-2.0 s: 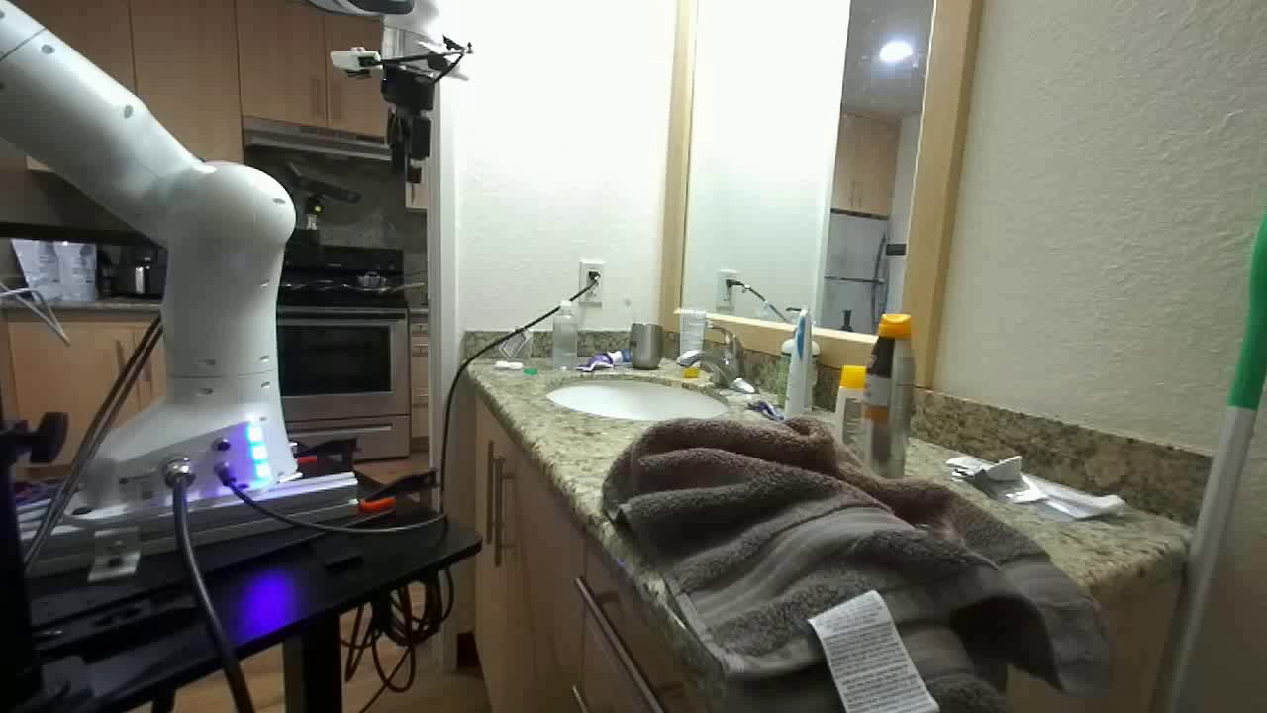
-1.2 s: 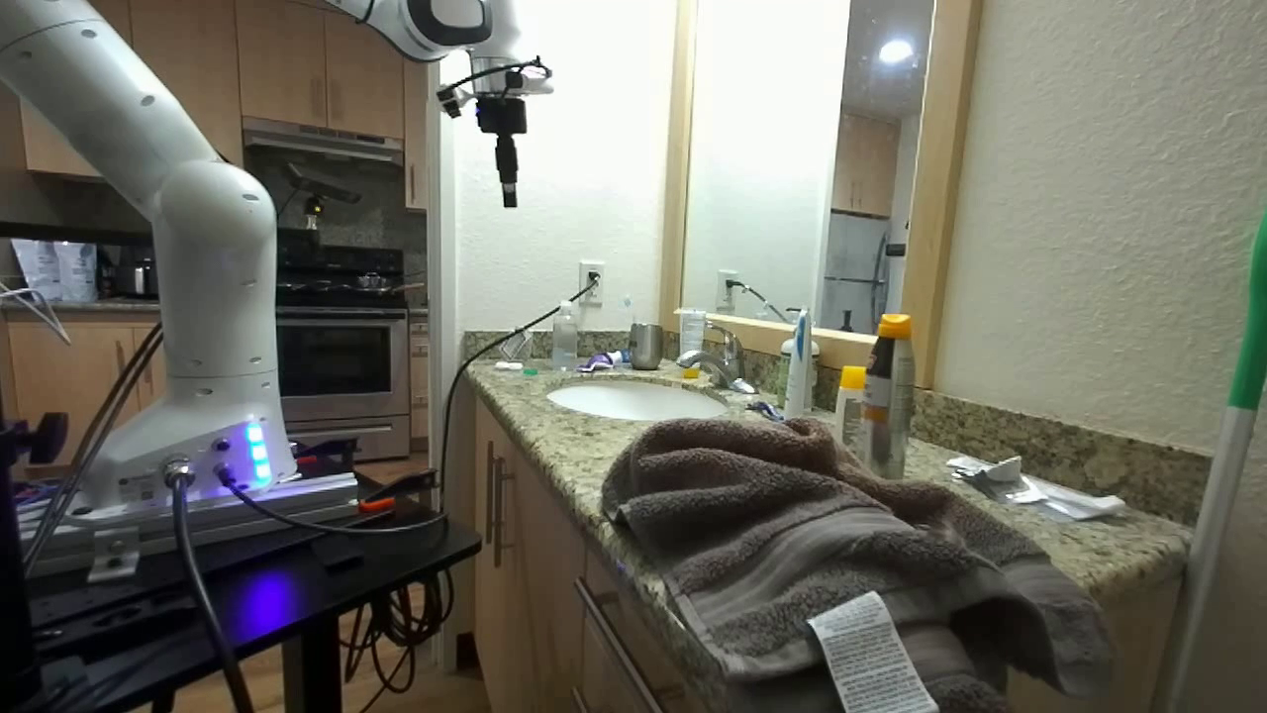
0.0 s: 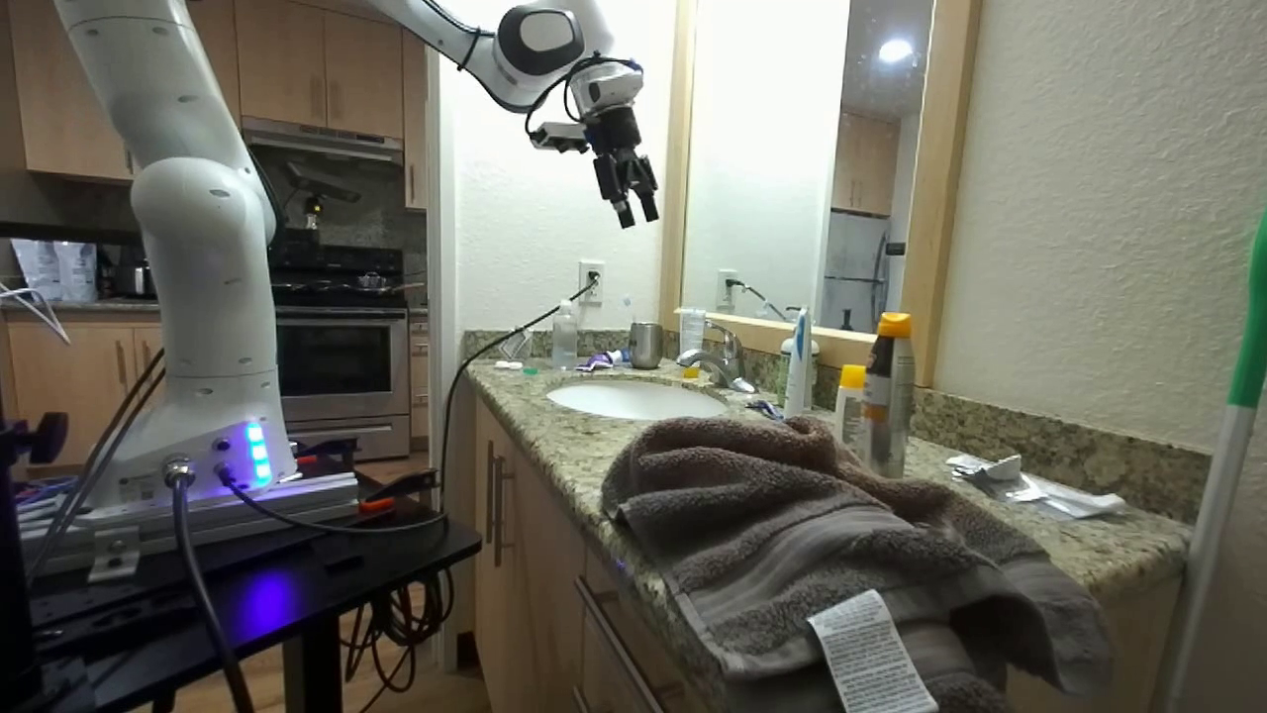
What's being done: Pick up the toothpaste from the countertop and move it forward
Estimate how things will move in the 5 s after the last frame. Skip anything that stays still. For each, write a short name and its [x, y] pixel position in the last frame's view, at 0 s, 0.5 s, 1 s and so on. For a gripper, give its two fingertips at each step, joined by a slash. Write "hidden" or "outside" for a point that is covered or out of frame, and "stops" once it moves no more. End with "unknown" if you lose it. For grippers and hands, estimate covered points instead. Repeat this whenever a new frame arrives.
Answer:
gripper: [631, 227]/[652, 221] [647, 229]/[675, 222] [666, 234]/[706, 223] [688, 244]/[737, 228] [689, 258]/[743, 241] [726, 267]/[783, 249] [731, 273]/[789, 256] [767, 305]/[825, 292] [782, 328]/[842, 315] [780, 342]/[835, 332] [792, 351]/[816, 348]

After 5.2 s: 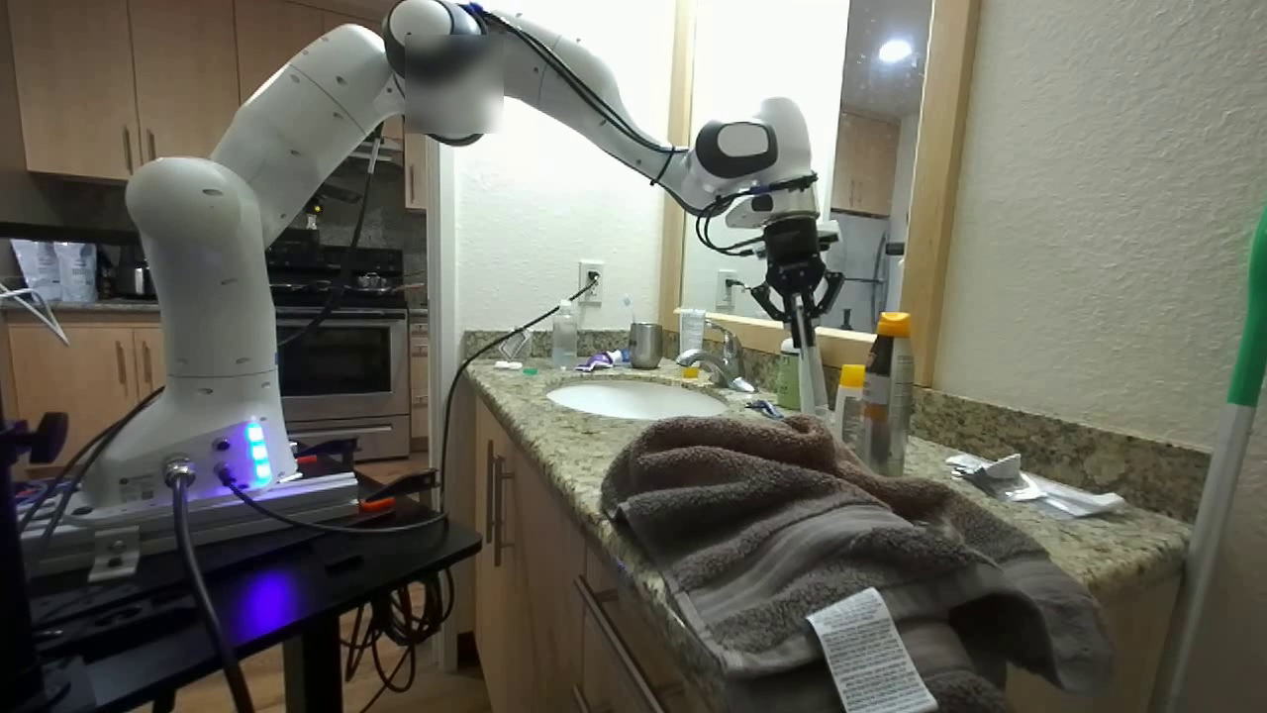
white toothpaste tube: [810, 366] [805, 359] [782, 323] [734, 299] [679, 296] [643, 310] [616, 319] [595, 326] [585, 340] [593, 349] [602, 352]
gripper: [800, 349]/[811, 347] [798, 348]/[807, 346] [784, 289]/[793, 287] [734, 266]/[744, 266] [678, 264]/[688, 264] [640, 280]/[649, 280] [619, 298]/[628, 298] [595, 294]/[604, 294] [585, 309]/[596, 310] [595, 321]/[605, 321] [602, 324]/[612, 324]

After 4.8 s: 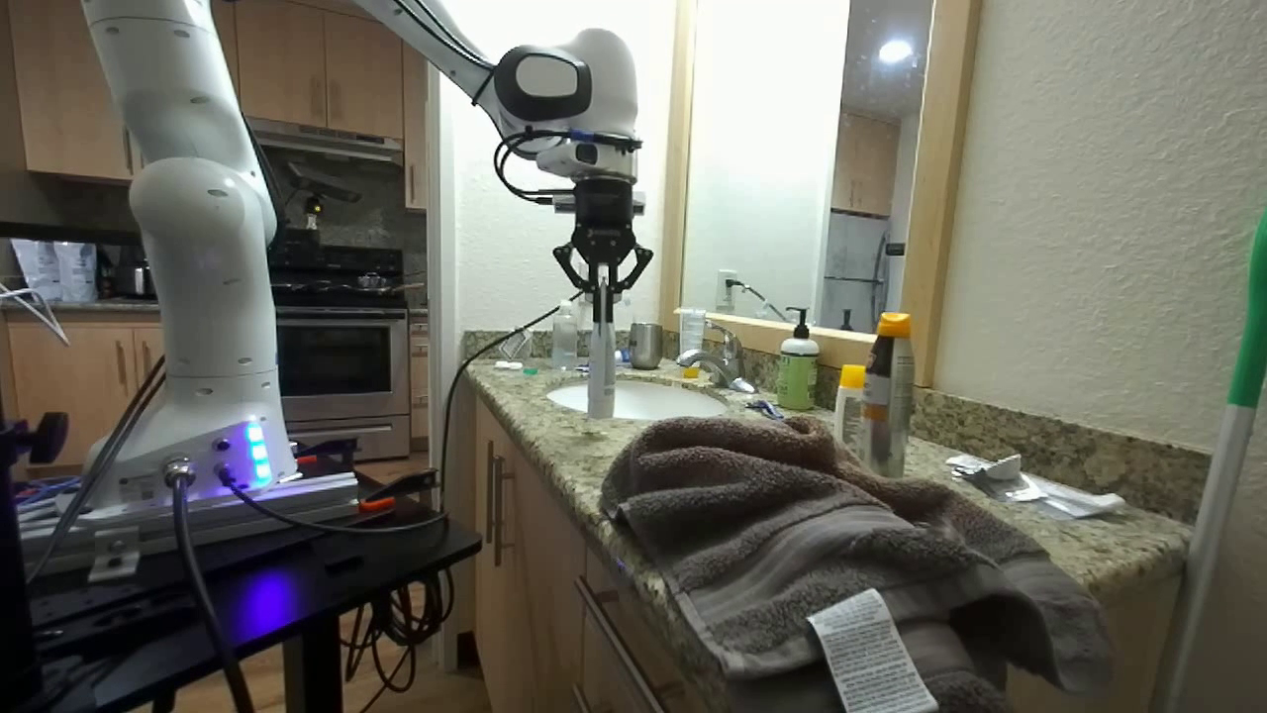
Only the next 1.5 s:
white toothpaste tube: [602, 351] [607, 360] [620, 373] [628, 374]
gripper: [601, 323]/[611, 323] [603, 329]/[613, 329] [622, 345]/[632, 345] [613, 352]/[643, 351]

